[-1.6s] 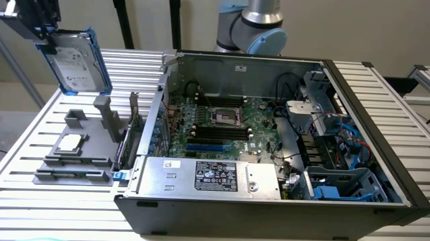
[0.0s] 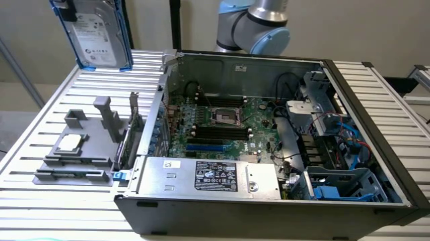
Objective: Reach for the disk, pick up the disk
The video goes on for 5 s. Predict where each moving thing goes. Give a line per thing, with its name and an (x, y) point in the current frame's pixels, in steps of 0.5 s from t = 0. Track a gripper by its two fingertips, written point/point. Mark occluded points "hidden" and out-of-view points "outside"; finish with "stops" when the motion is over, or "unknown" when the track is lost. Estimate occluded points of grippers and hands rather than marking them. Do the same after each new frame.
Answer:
hard disk in blue caddy: (95, 30) (106, 25) (117, 20) (128, 17) (139, 17) (150, 17) (159, 19) (169, 22) (178, 25) (188, 29) (199, 33)
black robot gripper: (70, 20)/(73, 17) (81, 14)/(83, 10) (91, 7)/(94, 4) (103, 4)/(105, 1) (115, 4)/(118, 1) (128, 3)/(130, 0) (138, 5)/(140, 2) (147, 8)/(149, 4) (157, 11)/(158, 7) (167, 15)/(168, 11) (178, 18)/(179, 14)

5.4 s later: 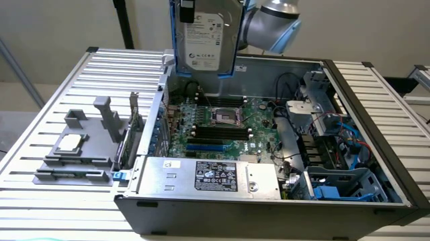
hard disk in blue caddy: (207, 36) (215, 41) (227, 46) (241, 49) (256, 52) (271, 56) (283, 61) (292, 68) (299, 75) (308, 81) (318, 87)
black robot gripper: (187, 21)/(187, 17) (195, 28)/(196, 23) (207, 33)/(208, 28) (222, 37)/(222, 32) (238, 41)/(238, 36) (254, 45)/(254, 40) (267, 50)/(266, 45) (273, 57)/(272, 52) (281, 64)/(279, 59) (290, 72)/(288, 66) (301, 80)/(299, 74)

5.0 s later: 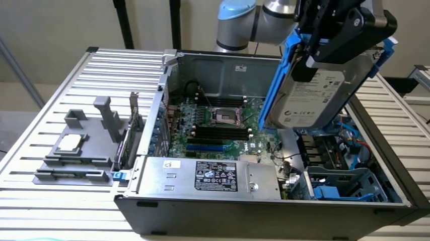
hard disk in blue caddy: (318, 87) (334, 92) (351, 97) (369, 102) (385, 107) (389, 110) (395, 113) (402, 115) stops
black robot gripper: (301, 80)/(299, 74) (319, 86)/(316, 79) (338, 92)/(335, 85) (359, 97)/(355, 90) (380, 102)/(374, 95) (384, 106)/(379, 98) (392, 109)/(386, 102) (400, 112)/(394, 104) stops

